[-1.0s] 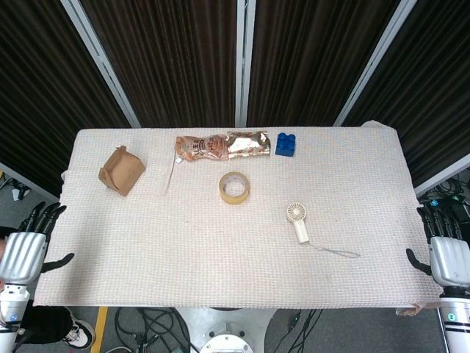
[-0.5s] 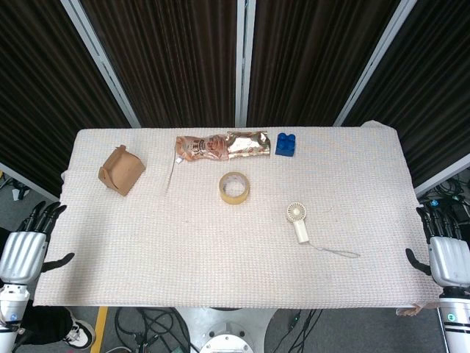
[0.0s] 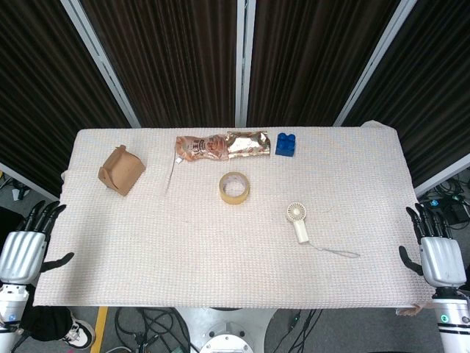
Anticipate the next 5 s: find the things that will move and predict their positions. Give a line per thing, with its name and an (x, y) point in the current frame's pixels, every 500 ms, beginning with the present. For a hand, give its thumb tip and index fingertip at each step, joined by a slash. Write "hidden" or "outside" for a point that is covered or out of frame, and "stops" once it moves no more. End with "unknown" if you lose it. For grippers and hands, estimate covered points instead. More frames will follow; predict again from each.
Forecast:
right hand: (401, 247)/(408, 208) (387, 252)/(378, 208) (348, 254)/(331, 217) (330, 255)/(313, 223) (322, 253)/(306, 223) (318, 251)/(302, 222) (317, 250)/(301, 222) (318, 251)/(302, 222) (320, 249)/(305, 218) (324, 243)/(309, 210) (348, 238)/(337, 197)

